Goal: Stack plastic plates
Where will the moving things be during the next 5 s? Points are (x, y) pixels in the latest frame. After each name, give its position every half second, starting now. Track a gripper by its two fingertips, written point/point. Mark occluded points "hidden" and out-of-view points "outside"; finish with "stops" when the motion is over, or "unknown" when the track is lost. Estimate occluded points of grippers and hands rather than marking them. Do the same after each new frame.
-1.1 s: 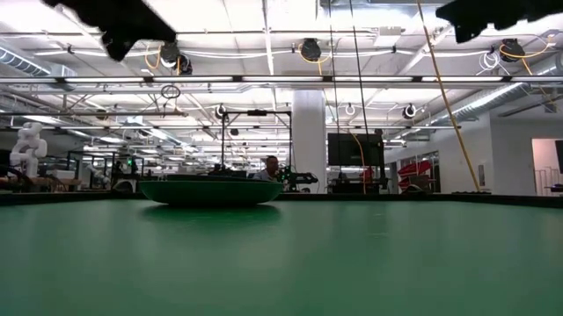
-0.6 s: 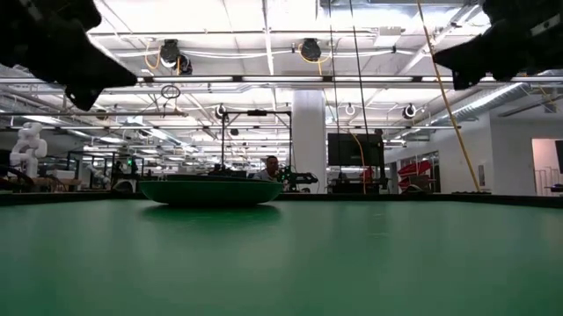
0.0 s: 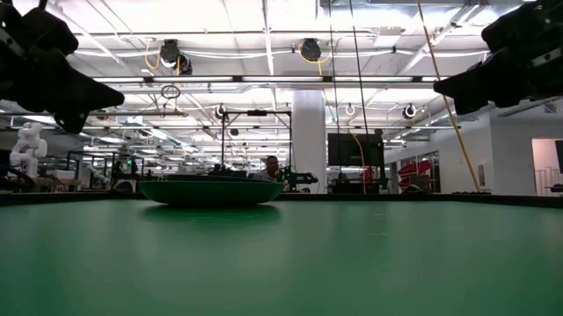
robot's left gripper: (121, 96)/(121, 95) (110, 59)/(110, 58) (107, 37)/(106, 37) (111, 44)/(110, 44) (127, 64)/(127, 63) (134, 70)/(134, 69) (130, 72)/(129, 72) stops
robot's right gripper: (440, 95)/(440, 95) (443, 107)/(443, 107) (443, 96)/(443, 96) (448, 88)/(448, 88) (450, 81)/(450, 81) stops

